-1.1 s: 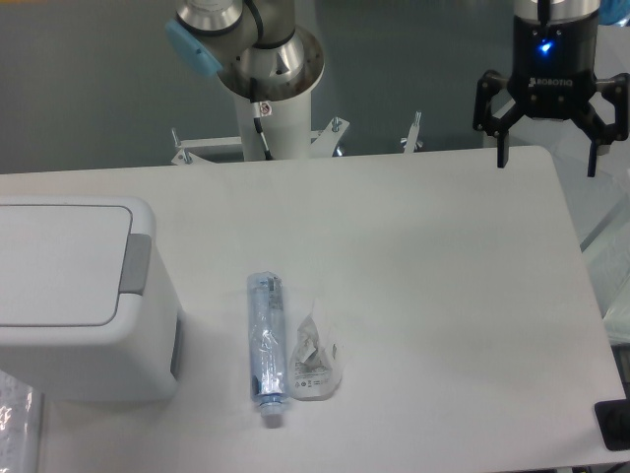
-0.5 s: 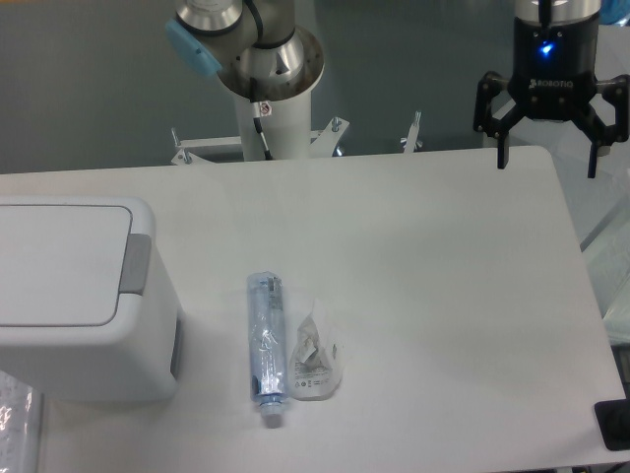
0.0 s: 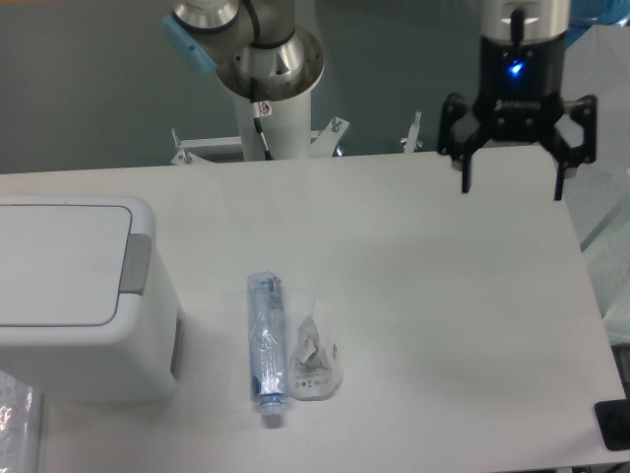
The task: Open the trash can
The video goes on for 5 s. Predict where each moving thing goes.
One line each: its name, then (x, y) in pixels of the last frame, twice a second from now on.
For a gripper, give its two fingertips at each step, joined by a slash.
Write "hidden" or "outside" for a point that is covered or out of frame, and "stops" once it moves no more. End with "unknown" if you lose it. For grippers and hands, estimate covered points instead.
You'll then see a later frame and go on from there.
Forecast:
white trash can lid: (62, 265) (62, 265) (62, 265) (62, 265) (62, 265) (62, 265) (62, 265) (62, 265) (62, 265) (62, 265) (43, 246)
gripper: (556, 188)/(471, 183) (491, 240)/(406, 243) (353, 286)/(273, 292) (267, 290)/(190, 294) (238, 258)/(162, 258) (226, 263)/(150, 262) (225, 274)/(150, 274) (222, 278)/(147, 277) (218, 281)/(144, 280) stops

